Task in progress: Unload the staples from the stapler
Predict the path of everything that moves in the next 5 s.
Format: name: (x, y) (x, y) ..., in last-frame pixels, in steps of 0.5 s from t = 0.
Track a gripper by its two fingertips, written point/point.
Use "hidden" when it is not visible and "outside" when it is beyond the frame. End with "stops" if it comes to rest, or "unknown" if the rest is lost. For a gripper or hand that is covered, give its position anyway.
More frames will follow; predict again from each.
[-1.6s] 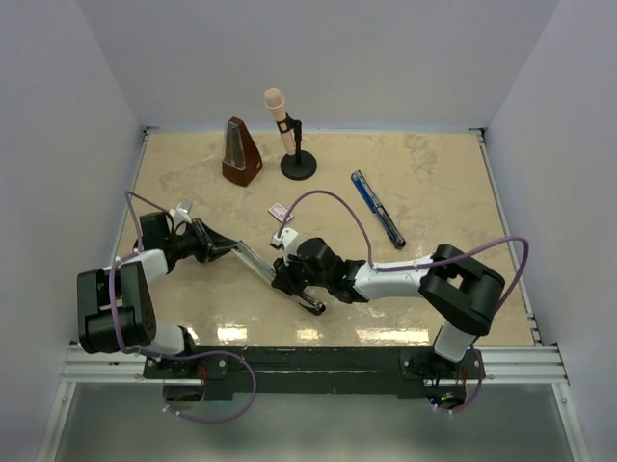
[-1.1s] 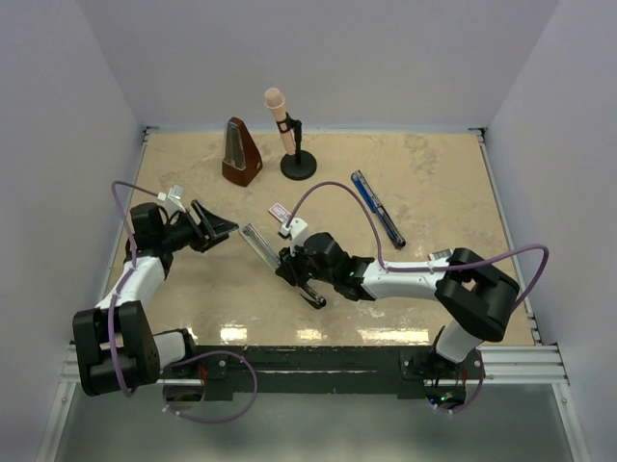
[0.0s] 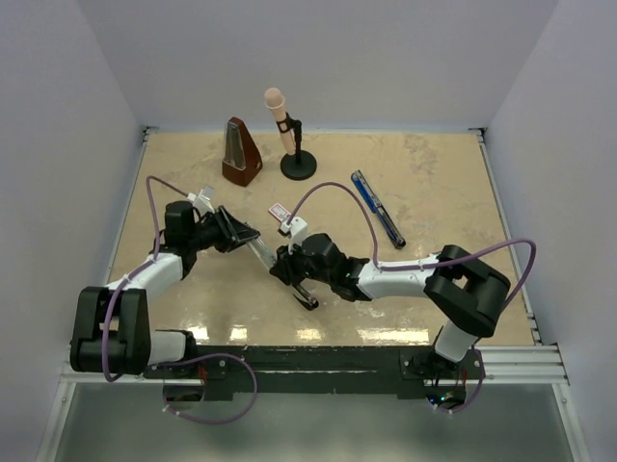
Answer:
black and silver stapler: (280, 268) (269, 264) (261, 265) (258, 270) (256, 271) (256, 271) (263, 255) (267, 238) (269, 228) (272, 231) (271, 234)
robot's left gripper: (254, 236)/(258, 232) (239, 229)/(245, 225) (234, 230)/(242, 226) (227, 243)/(234, 238) (226, 250)/(231, 246) (223, 251)/(229, 246) (224, 245)/(231, 239) (252, 217)/(259, 214) (264, 214)/(270, 213) (270, 217)/(275, 218) (243, 209)/(247, 206)
robot's right gripper: (272, 269)/(277, 265) (276, 281)/(285, 274) (271, 294)/(278, 289) (269, 297)/(276, 292) (263, 299)/(271, 293) (266, 297)/(272, 292) (268, 288)/(282, 275) (283, 252)/(300, 238) (274, 217)/(296, 200) (262, 210)/(278, 200) (289, 225)/(296, 219)

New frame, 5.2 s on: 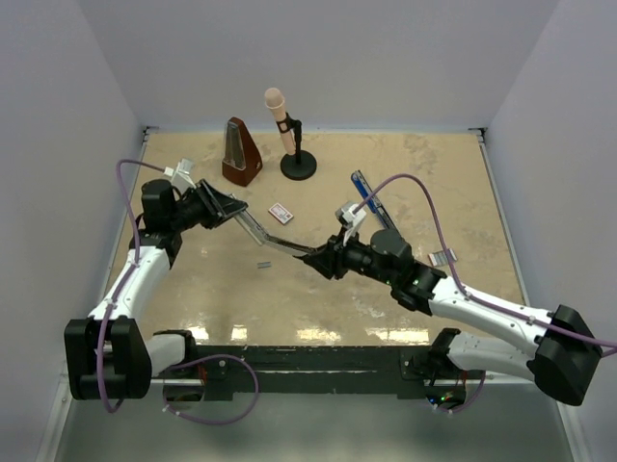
black and silver stapler: (271, 238) (270, 232) (263, 236) (269, 240) (275, 244) (278, 244) (310, 227) (351, 203) stops
robot's left gripper: (241, 207)/(245, 203) (243, 200)/(245, 197) (240, 203)/(243, 200) (251, 208)/(254, 205) (254, 209)/(257, 206) (255, 209)/(258, 206) (252, 210)/(265, 204) (227, 214)/(252, 211) (210, 212)/(238, 208) stops
robot's right gripper: (306, 258)/(312, 252) (307, 280)/(324, 268) (288, 232)/(306, 216) (263, 233)/(280, 217) (264, 235)/(277, 224) (268, 233)/(272, 230) (314, 212)/(319, 210) (346, 189)/(351, 187) (344, 196)/(351, 192) (343, 185)/(363, 179) (416, 192)/(435, 206)

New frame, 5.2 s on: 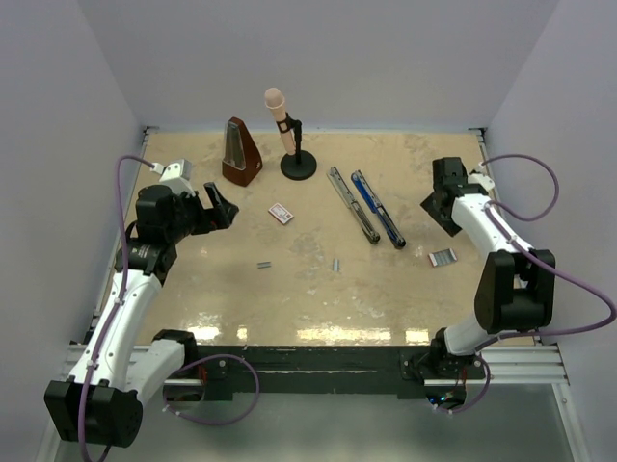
small tray of staples: (443, 257) (443, 257) (443, 257) (443, 257) (442, 257) (428, 260) (392, 273) (357, 276) (325, 274) (302, 278) (297, 280)
robot's left gripper: (207, 212)/(236, 208) (207, 212)/(236, 208) (207, 212)/(236, 208) (207, 212)/(236, 208) (208, 213)/(236, 208) (208, 213)/(236, 208) (206, 212)/(235, 207) (202, 213)/(232, 207) (201, 224)/(229, 214) (207, 230)/(233, 218) (215, 233)/(238, 223)
robot's right gripper: (433, 212)/(450, 228) (437, 235)/(450, 252) (441, 249)/(453, 269) (441, 250)/(450, 266) (441, 250)/(449, 264) (432, 250)/(440, 261) (387, 262)/(398, 270) (355, 271)/(366, 276) (314, 267)/(328, 264) (292, 281)/(302, 271) (286, 270)/(299, 257)

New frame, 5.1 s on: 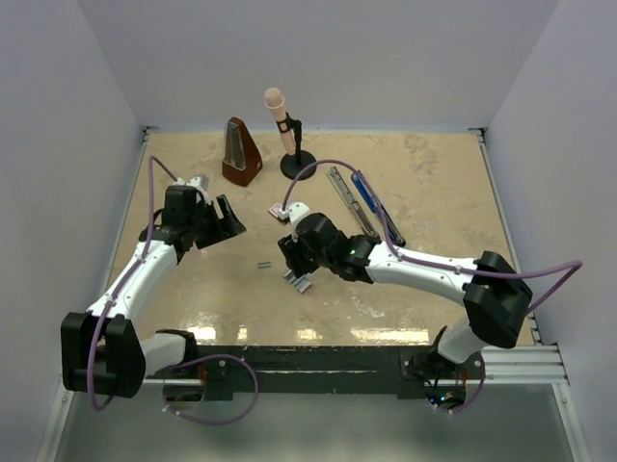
short silver staple strip: hidden (335, 265) (335, 265) (335, 265) (332, 261) (312, 239) (301, 233) stops
robot's left gripper: (222, 237)/(244, 228) (237, 250)/(257, 244) (242, 246)/(260, 240) (241, 236)/(260, 232) (250, 232)/(267, 229) (272, 221)/(281, 224) (290, 223)/(294, 230) (296, 227)/(298, 235) (302, 228)/(303, 235) stops
robot's right gripper: (289, 263)/(302, 252) (327, 253)/(341, 251) (333, 261)/(345, 260) (333, 257)/(340, 257) (331, 253)/(335, 253) (306, 222)/(309, 221) (298, 223)/(300, 222) stops

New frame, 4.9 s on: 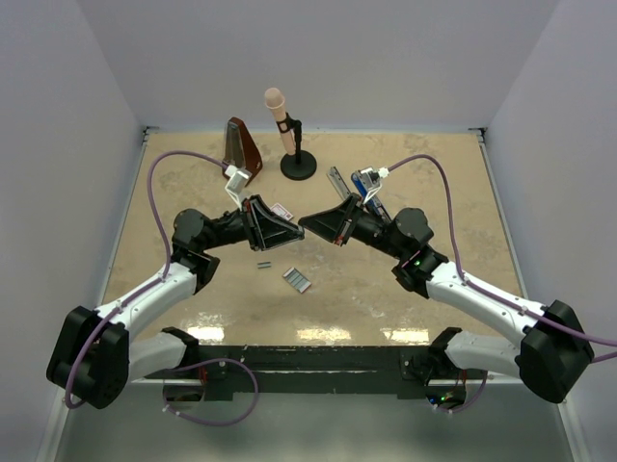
short silver staple strip: (301, 231) (297, 227) (294, 222) hidden hidden hidden hidden hidden hidden hidden (297, 280)
robot's left gripper: (303, 231)/(303, 233) (303, 228)/(304, 229) (293, 240)/(297, 241) (299, 265)/(302, 267) (300, 271)/(303, 274) (300, 274)/(303, 277) (297, 277)/(301, 280) (297, 280)/(301, 283) (296, 280)/(301, 284) (296, 279)/(301, 284) (269, 235)/(283, 240)
robot's right gripper: (300, 220)/(300, 219) (308, 219)/(321, 215) (334, 218)/(359, 220) (350, 220)/(376, 224) (355, 218)/(382, 224) (354, 219)/(381, 224) (355, 219)/(381, 224) (355, 219)/(381, 224) (355, 219)/(382, 224) (355, 219)/(381, 225) (346, 224)/(373, 227)

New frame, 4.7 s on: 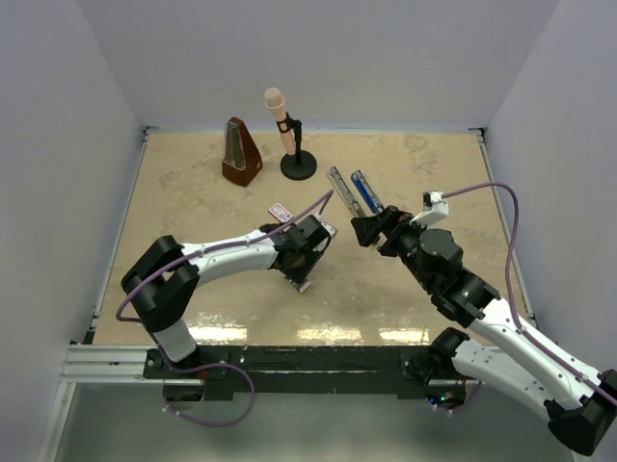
short silver staple strip: hidden (264, 265) (264, 265) (264, 265) (264, 265) hidden hidden hidden (262, 266) (281, 235) (275, 221)
robot's left gripper: (294, 273)/(301, 278) (265, 240)/(279, 245) (252, 248)/(266, 250) (194, 231)/(205, 224) (200, 240)/(210, 232) (200, 237)/(210, 230) (200, 237)/(210, 230) (200, 237)/(210, 230) (203, 237)/(213, 230) (223, 232)/(231, 227) (250, 218)/(255, 216)
robot's right gripper: (353, 219)/(380, 224) (344, 225)/(371, 228) (328, 236)/(353, 233) (262, 262)/(281, 245) (255, 271)/(266, 250) (260, 273)/(267, 257) (262, 272)/(267, 260) (264, 268)/(265, 264) (265, 268)/(267, 265) (285, 240)/(287, 238) (278, 225)/(279, 224)

